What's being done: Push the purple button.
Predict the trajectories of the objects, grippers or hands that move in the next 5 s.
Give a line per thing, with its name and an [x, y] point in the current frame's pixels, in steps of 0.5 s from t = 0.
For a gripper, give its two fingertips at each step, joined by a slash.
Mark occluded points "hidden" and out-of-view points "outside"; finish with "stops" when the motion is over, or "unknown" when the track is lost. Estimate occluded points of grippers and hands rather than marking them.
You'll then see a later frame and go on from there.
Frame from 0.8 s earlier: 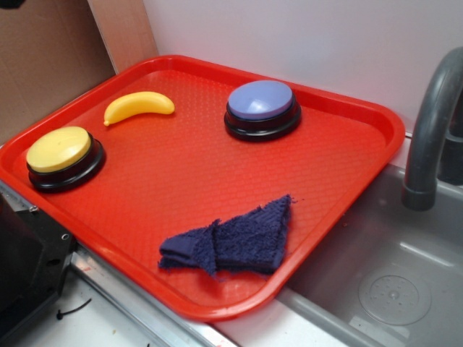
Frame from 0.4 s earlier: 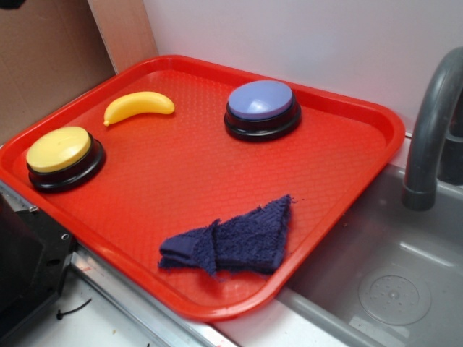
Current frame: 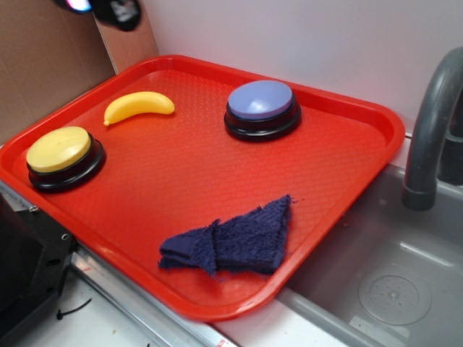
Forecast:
robot's right gripper: [89, 14]/[127, 24] [120, 17]/[158, 26] [173, 43]/[208, 56] [206, 64]/[250, 71] [228, 78]/[269, 86] [241, 84]/[281, 92] [238, 84]/[278, 93] [234, 77]/[274, 87] [225, 54]/[265, 65] [206, 36]/[249, 41] [188, 28]/[233, 29]

